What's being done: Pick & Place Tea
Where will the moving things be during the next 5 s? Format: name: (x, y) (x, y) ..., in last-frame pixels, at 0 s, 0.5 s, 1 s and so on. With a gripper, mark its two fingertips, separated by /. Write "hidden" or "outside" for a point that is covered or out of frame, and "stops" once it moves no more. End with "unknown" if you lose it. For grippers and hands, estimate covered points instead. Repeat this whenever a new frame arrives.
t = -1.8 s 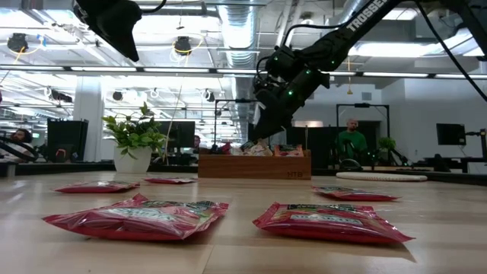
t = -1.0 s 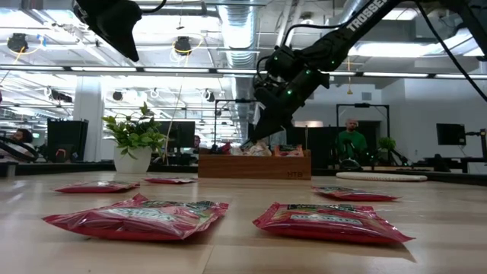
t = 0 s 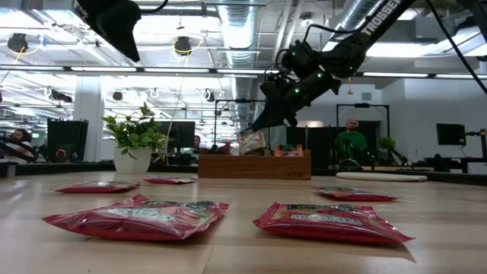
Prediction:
beige tea packet: (253, 144) (254, 146) (254, 147) (255, 149) (255, 150) stops
robot's left gripper: (130, 56)/(136, 61) (131, 56)/(137, 60) (131, 57)/(137, 61) (131, 57)/(137, 61) (132, 57)/(138, 61) (132, 57)/(138, 61) (132, 57)/(138, 61) (135, 56)/(141, 60) (140, 55)/(145, 58) stops
robot's right gripper: (252, 127)/(252, 127) (257, 131)/(257, 131) (256, 131)/(256, 131) (257, 134)/(257, 134) (257, 133)/(257, 133) (256, 133)/(257, 133) (253, 129)/(258, 131) (259, 133)/(262, 133) (261, 138)/(262, 138) (261, 142)/(261, 142) (255, 130)/(255, 130)

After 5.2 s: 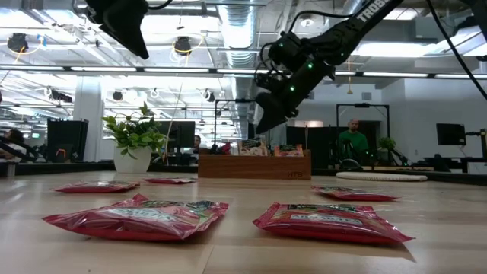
robot's left gripper: (140, 55)/(146, 58) (141, 54)/(147, 57) (141, 54)/(147, 57) (141, 54)/(147, 57) (143, 54)/(149, 56) (143, 54)/(149, 56) (146, 52)/(152, 55) (147, 52)/(154, 54) stops
robot's right gripper: (256, 132)/(256, 132) (258, 136)/(259, 136) (260, 138)/(260, 138) (253, 128)/(253, 128) (258, 135)/(258, 135) (257, 122)/(257, 122) (249, 125)/(249, 125) (252, 151)/(252, 151) (252, 145)/(252, 145) (243, 132)/(243, 132) (255, 142)/(255, 142)

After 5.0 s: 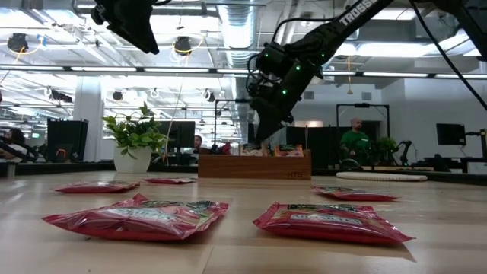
red tea packet: (354, 194) (354, 194) (354, 194) (354, 194) (354, 194) (354, 194) (353, 194) (351, 194) (345, 192) (336, 175) (284, 96)
robot's left gripper: (150, 52)/(157, 53) (150, 51)/(157, 53) (149, 54)/(156, 54) (148, 57)/(154, 56) (150, 57)/(157, 55) (151, 57)/(158, 55) (151, 57)/(158, 55) (153, 56)/(160, 53) (154, 55)/(161, 53) (159, 53)/(166, 48) (192, 45)/(194, 33)
robot's right gripper: (255, 142)/(255, 142) (255, 141)/(255, 141) (256, 115)/(256, 115) (370, 131)/(370, 131) (368, 142)/(368, 142) (354, 159)/(347, 160) (362, 175)/(355, 176) (366, 205)/(359, 204) (360, 201)/(360, 200) (343, 174)/(343, 174) (303, 68)/(303, 68)

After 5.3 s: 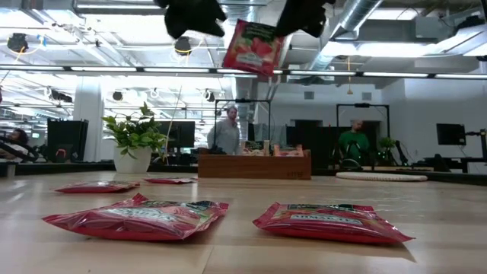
red tea packet: (253, 48) (245, 43) (243, 42) (242, 43) (241, 45) (232, 85) (223, 115) (222, 138) (222, 145) (222, 149) (222, 153)
robot's left gripper: (220, 36)/(222, 22) (232, 24)/(234, 9) (241, 28)/(243, 12) (245, 29)/(247, 20) (245, 27)/(245, 27) (236, 63)/(236, 63) (227, 97)/(227, 97) (222, 120)/(222, 120) (222, 128)/(222, 128) (221, 135)/(221, 135) (221, 136)/(221, 136)
robot's right gripper: (279, 36)/(279, 36) (270, 32)/(270, 32) (267, 31)/(267, 31) (268, 31)/(268, 31) (267, 32)/(267, 32) (309, 58)/(309, 61) (333, 63)/(332, 66) (330, 20)/(331, 25) (327, 15)/(329, 21) stops

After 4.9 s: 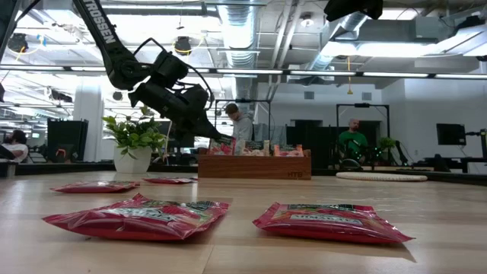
red tea packet: (170, 180) (170, 180) (170, 180) (170, 180) (170, 180) (170, 180) (170, 180) (170, 180) (170, 180) (172, 180) (180, 179)
robot's left gripper: (221, 136)/(221, 136) (220, 136)/(222, 135) (207, 118)/(210, 116) (178, 131)/(181, 128) (165, 159)/(169, 157) (164, 160)/(169, 155) (181, 151)/(184, 143) (183, 166)/(179, 165) (184, 174)/(178, 176) (185, 176)/(179, 179) (180, 186)/(177, 187)
robot's right gripper: (325, 14)/(327, 20) (323, 17)/(325, 22) (326, 13)/(327, 19) (330, 15)/(330, 20) (331, 6)/(331, 12) (331, 6)/(331, 12) (331, 6)/(331, 12) (330, 5)/(330, 11) (327, 2)/(327, 8) stops

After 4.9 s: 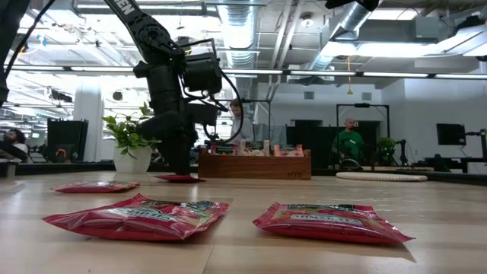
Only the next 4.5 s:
red tea packet: (179, 179) (183, 178) (201, 151) (226, 113) (223, 137) (226, 143) (225, 144) (224, 146) stops
robot's left gripper: (181, 186)/(177, 187) (179, 186)/(178, 186) (192, 165)/(192, 165) (217, 105)/(217, 105) (222, 121)/(222, 121) (223, 128)/(223, 128) (221, 132)/(221, 132) (218, 132)/(218, 132) (221, 133)/(221, 133) (223, 133)/(223, 133)

